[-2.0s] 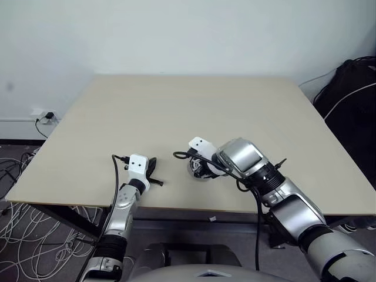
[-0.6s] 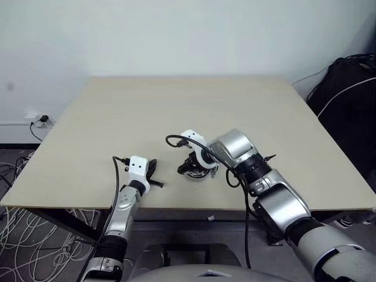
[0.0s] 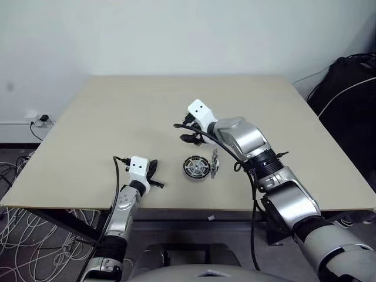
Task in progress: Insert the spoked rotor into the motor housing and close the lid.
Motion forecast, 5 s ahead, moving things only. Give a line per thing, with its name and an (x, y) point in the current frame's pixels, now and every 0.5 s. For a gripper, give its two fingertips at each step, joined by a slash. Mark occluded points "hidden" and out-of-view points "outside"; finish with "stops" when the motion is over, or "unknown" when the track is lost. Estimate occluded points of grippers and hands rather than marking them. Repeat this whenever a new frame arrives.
left gripper: (154, 160)/(157, 160) (154, 160)/(156, 160) (154, 160)/(156, 160) (154, 159)/(157, 159) (162, 162)/(164, 163) (168, 167)/(169, 169) (169, 167)/(170, 169) stops
right gripper: (180, 137)/(185, 127) (230, 153)/(234, 149) (232, 170)/(234, 167) (219, 173)/(221, 170) (212, 160)/(213, 159) (196, 166)/(198, 164) (190, 164)/(192, 163) (190, 163)/(194, 159) (185, 164)/(202, 150) (188, 167)/(203, 154) (190, 170)/(204, 157)

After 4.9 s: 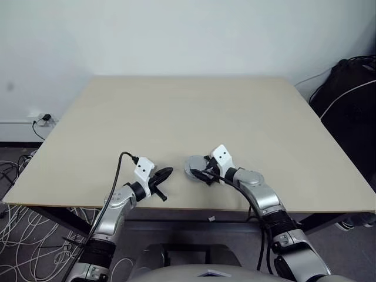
left gripper: (172, 167)/(173, 169) (171, 169)/(172, 170) (170, 170)/(172, 171) (170, 170)/(172, 172) (171, 170)/(172, 171) (170, 170)/(172, 171) (172, 163)/(173, 165) (184, 158)/(185, 160) (187, 162)/(187, 163) (190, 163)/(190, 165) (191, 163)/(191, 165)

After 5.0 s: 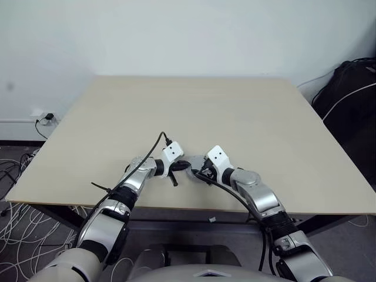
right gripper: (192, 170)/(204, 158) (191, 171)/(205, 157) (194, 170)/(209, 159) (203, 169)/(218, 164) (205, 165)/(215, 169) (203, 165)/(213, 172) (201, 166)/(211, 176) (200, 163)/(211, 177) (198, 165)/(208, 179) stops

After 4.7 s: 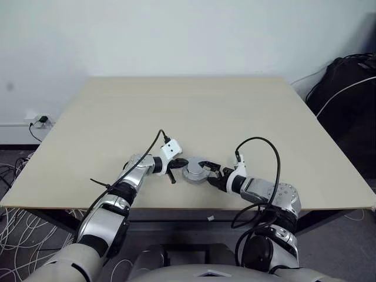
gray motor housing with hinged lid: (195, 170) (195, 169) (196, 168) (195, 168) (194, 168) (193, 168) (189, 158) (184, 147) (178, 142) (176, 146) (173, 149)
left gripper: (189, 161)/(189, 163) (188, 161)/(188, 163) (187, 161)/(187, 163) (186, 161)/(186, 163) (188, 159)/(188, 161) (192, 150)/(192, 152) (173, 155)/(173, 157) (158, 161)/(157, 165) (165, 155)/(164, 164) (165, 153)/(167, 163) (166, 151)/(166, 162)
right gripper: (198, 163)/(207, 179) (199, 165)/(207, 178) (200, 166)/(206, 176) (201, 167)/(206, 175) (201, 168)/(205, 176) (200, 168)/(204, 175) (197, 159)/(201, 166) (193, 148)/(197, 156) (187, 142)/(192, 151) (184, 145)/(189, 154) (182, 149)/(187, 157)

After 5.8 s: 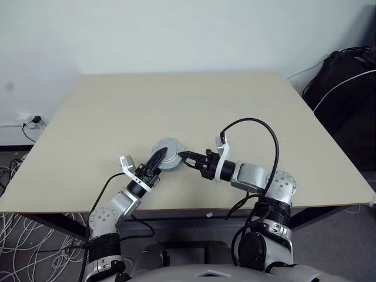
gray motor housing with hinged lid: (168, 155) (170, 157) (170, 159) (151, 152) (125, 150) (114, 159) (114, 161) (112, 164) (112, 166) (117, 164) (117, 164)
left gripper: (167, 147)/(166, 160) (169, 150)/(167, 162) (168, 151)/(167, 163) (149, 145)/(149, 156) (122, 143)/(123, 153) (110, 151)/(112, 162) (111, 149)/(113, 163) (109, 152)/(111, 166) (109, 163)/(110, 173) (141, 167)/(138, 174) (132, 152)/(152, 150)
right gripper: (178, 154)/(184, 162) (179, 147)/(187, 161) (183, 147)/(190, 161) (192, 150)/(199, 163) (190, 152)/(199, 164) (190, 152)/(198, 164) (190, 153)/(198, 166) (190, 152)/(199, 164) (189, 153)/(197, 166) (191, 154)/(199, 166) (239, 154)/(216, 162)

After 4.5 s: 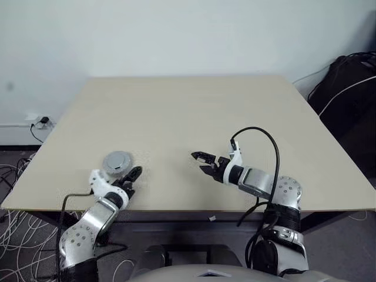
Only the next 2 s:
left gripper: (141, 167)/(138, 174) (132, 152)/(152, 150) (129, 147)/(151, 152) stops
right gripper: (191, 154)/(199, 166) (239, 154)/(216, 162) (253, 153)/(230, 158) stops

